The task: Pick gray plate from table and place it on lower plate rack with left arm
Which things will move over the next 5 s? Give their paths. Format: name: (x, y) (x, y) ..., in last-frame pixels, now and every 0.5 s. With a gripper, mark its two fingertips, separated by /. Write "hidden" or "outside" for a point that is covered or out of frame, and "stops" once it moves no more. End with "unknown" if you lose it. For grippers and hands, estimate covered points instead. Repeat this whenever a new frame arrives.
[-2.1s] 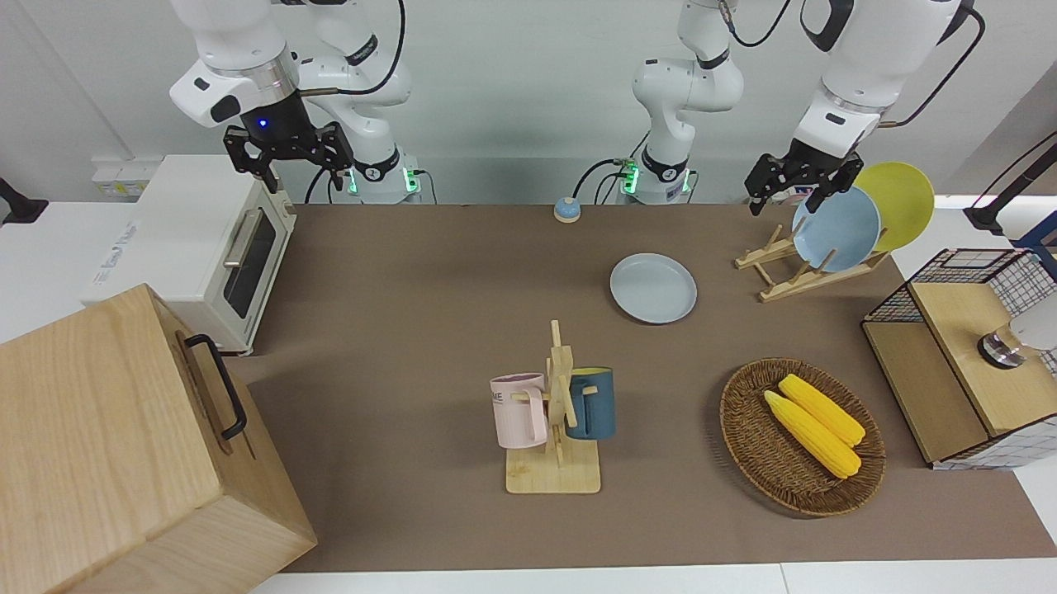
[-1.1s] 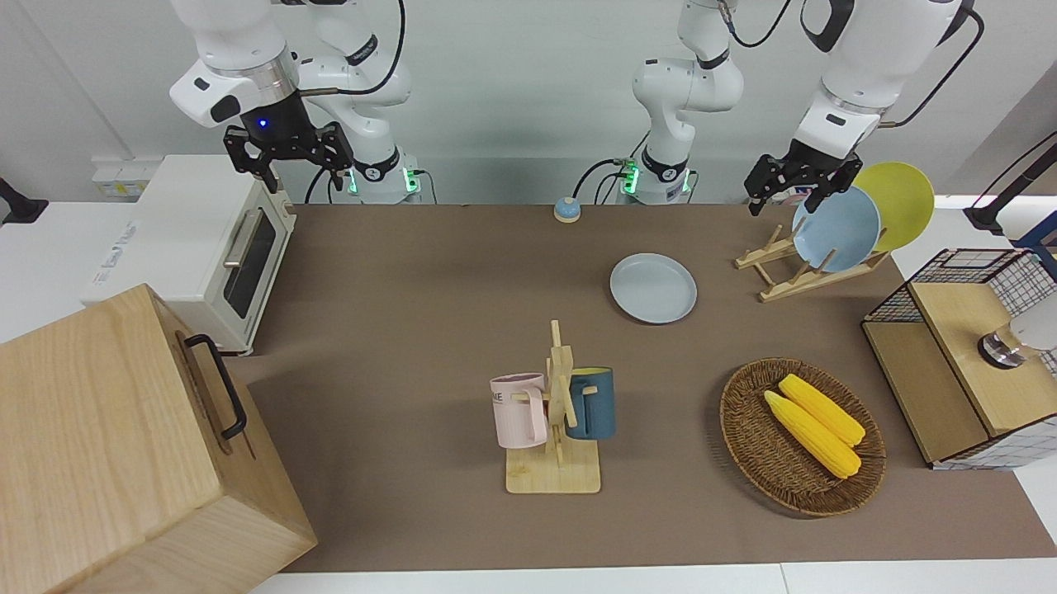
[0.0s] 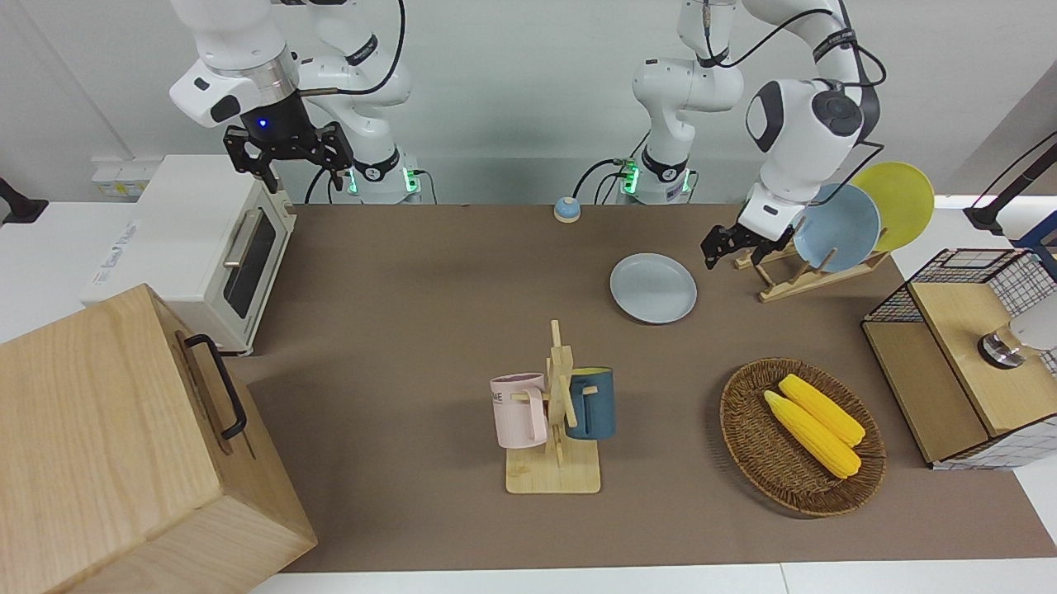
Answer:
gray plate: (652, 287) (652, 287) (652, 287) (652, 287) (651, 291) (649, 295) (648, 296) (650, 293) (661, 280) (674, 266) (697, 256)
robot's left gripper: (711, 265)/(753, 261) (695, 276)/(733, 270) (679, 288)/(715, 280) (677, 291)/(707, 284) (684, 289)/(687, 288) (683, 288)/(685, 288) (683, 288)/(684, 288) (686, 281)/(688, 281) (703, 261)/(705, 261) (719, 247)/(721, 247) (739, 238)/(740, 237)

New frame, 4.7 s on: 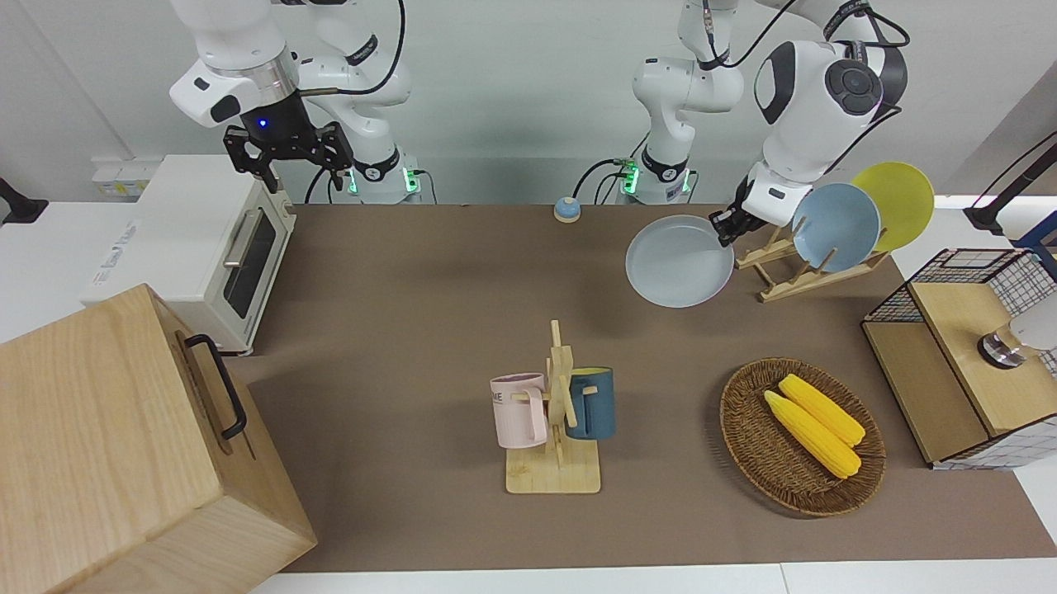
gray plate: (679, 261) (712, 252) (746, 243) (781, 229) (813, 215) (814, 219) (805, 229) (796, 239) (789, 249) stops
robot's left gripper: (725, 242)/(726, 241) (752, 235)/(754, 235) (790, 218)/(792, 218) (825, 198)/(827, 197) (855, 179)/(856, 178) (860, 182)/(862, 181) (842, 194)/(844, 192) (826, 203)/(827, 202) (818, 214)/(819, 212) (814, 217)/(815, 216) (801, 229)/(825, 208)

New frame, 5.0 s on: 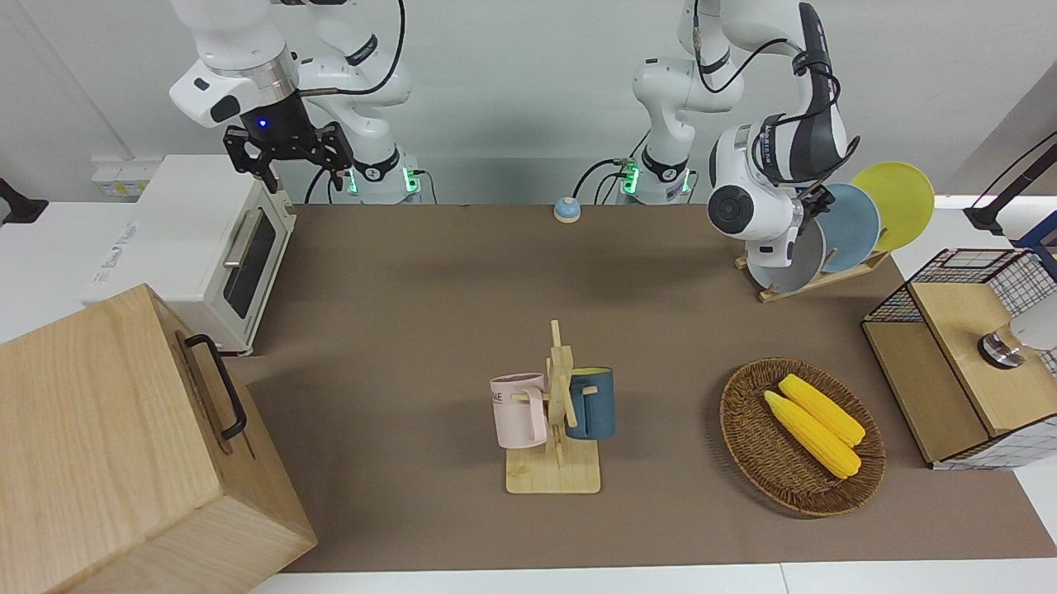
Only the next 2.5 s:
robot's left gripper: (801, 229)/(825, 208) (789, 232)/(831, 205) (776, 217)/(828, 198) (752, 206)/(805, 198) (755, 194)/(809, 191) (757, 217)/(813, 216)

